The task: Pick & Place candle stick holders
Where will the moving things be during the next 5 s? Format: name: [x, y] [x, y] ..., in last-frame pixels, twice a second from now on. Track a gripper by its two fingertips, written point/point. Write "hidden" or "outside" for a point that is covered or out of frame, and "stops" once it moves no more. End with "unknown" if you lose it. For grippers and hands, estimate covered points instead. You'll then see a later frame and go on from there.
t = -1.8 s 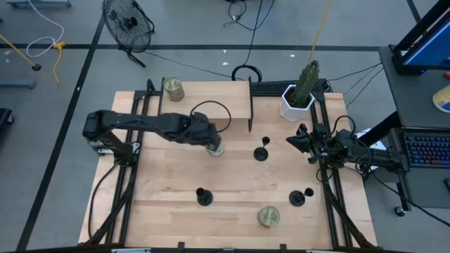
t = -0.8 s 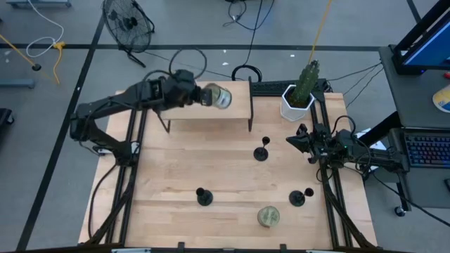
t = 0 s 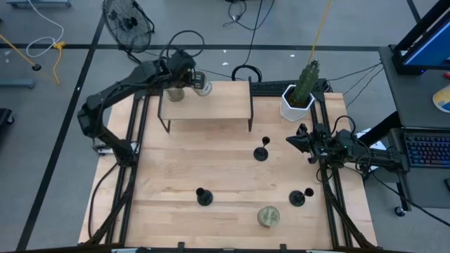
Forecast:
green glass candle jar: [201, 85] [198, 89] [193, 86] [193, 86] [193, 87] [193, 87] [193, 88] [193, 88] [193, 89] [193, 89] hidden
robot's left gripper: [190, 77]/[190, 77] [190, 80]/[190, 80] [184, 77]/[184, 77] [186, 80]/[186, 80] [185, 79]/[185, 79] [185, 79]/[185, 80] [184, 80]/[185, 80] [182, 79]/[185, 80] [181, 75]/[186, 76] [195, 91]/[199, 93] [204, 112]/[207, 115]

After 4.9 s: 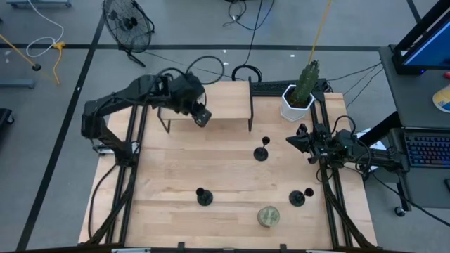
robot's left gripper: [203, 108]/[207, 111] [205, 127]/[208, 132] [197, 133]/[199, 138] [190, 152]/[191, 156] [184, 160]/[183, 164] stops
robot's right gripper: [286, 140]/[286, 140] [292, 136]/[292, 136] [295, 135]/[295, 135] [280, 140]/[279, 140] [267, 152]/[267, 152] [258, 171]/[258, 171] [259, 197]/[259, 197] [265, 203]/[265, 203] [268, 201]/[268, 201] [271, 207]/[273, 200] [275, 209]/[278, 203]

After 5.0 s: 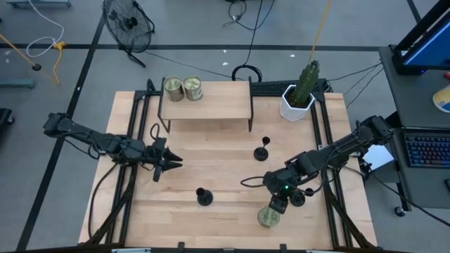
green glass candle jar: [269, 216] [269, 216] [269, 216] [269, 216] [269, 216] [269, 216] [269, 216] [269, 216] [259, 202] [247, 184] [235, 165]
robot's right gripper: [275, 209]/[278, 203] [268, 204]/[271, 199] [272, 208]/[276, 203] [274, 208]/[278, 202] [274, 209]/[279, 204] [273, 212]/[277, 206] [274, 213]/[278, 208] [275, 213]/[278, 209] [276, 211]/[277, 211] [269, 202]/[269, 202] [244, 162]/[244, 162]

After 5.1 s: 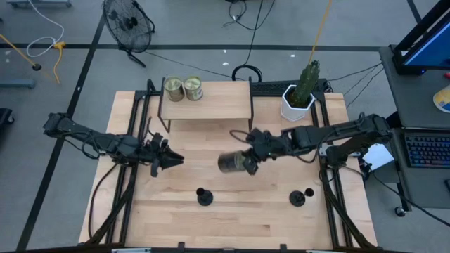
green glass candle jar: [233, 162] [227, 163] [222, 165] [217, 167] [215, 167] [216, 168] [220, 171] [217, 171] [214, 171] [213, 168] [212, 167]
robot's left gripper: [184, 159]/[183, 163] [186, 157]/[184, 161] [199, 158]/[199, 164] [203, 157]/[203, 164] [207, 162]/[207, 175] [213, 159]/[213, 172] [217, 162]/[217, 175] stops
robot's right gripper: [242, 154]/[242, 154] [230, 151]/[230, 151] [225, 156]/[225, 156] [223, 158]/[223, 158] [222, 157]/[222, 157] [221, 159]/[221, 159] [223, 160]/[223, 160] [222, 161]/[222, 161] [216, 159]/[216, 159] stops

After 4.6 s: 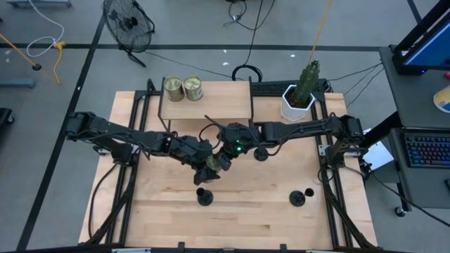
green glass candle jar: [212, 168] [212, 167] [199, 149] [187, 131] [177, 115] [177, 110] [175, 108] [179, 107] stops
robot's left gripper: [218, 162]/[220, 176] [217, 160]/[219, 174] [203, 157]/[207, 171] [190, 128]/[198, 141] [177, 105]/[192, 113] [178, 102]/[193, 107] [177, 100]/[191, 103] [177, 99]/[193, 101] [177, 96]/[193, 99] [178, 94]/[193, 96] [176, 89]/[193, 92]
robot's right gripper: [213, 157]/[213, 157] [213, 158]/[213, 157] [211, 159]/[213, 156] [217, 158]/[218, 155] [233, 144]/[234, 140] [256, 133]/[257, 128] stops

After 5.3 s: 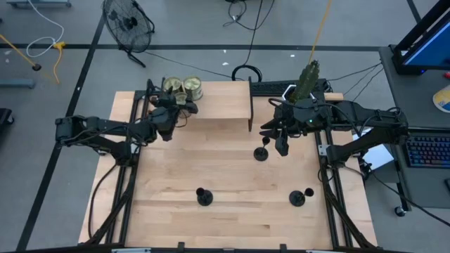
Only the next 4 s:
robot's left gripper: [174, 86]/[191, 89] [168, 85]/[186, 88] [168, 92]/[185, 99] [174, 104]/[190, 117] [188, 124]/[199, 142] [200, 147]/[207, 166] [195, 172]/[202, 188] [191, 176]/[201, 189] [192, 179]/[202, 192]
robot's right gripper: [259, 132]/[261, 128] [261, 130]/[262, 125] [272, 128]/[273, 124] [277, 135]/[278, 132] [285, 136]/[285, 133] stops

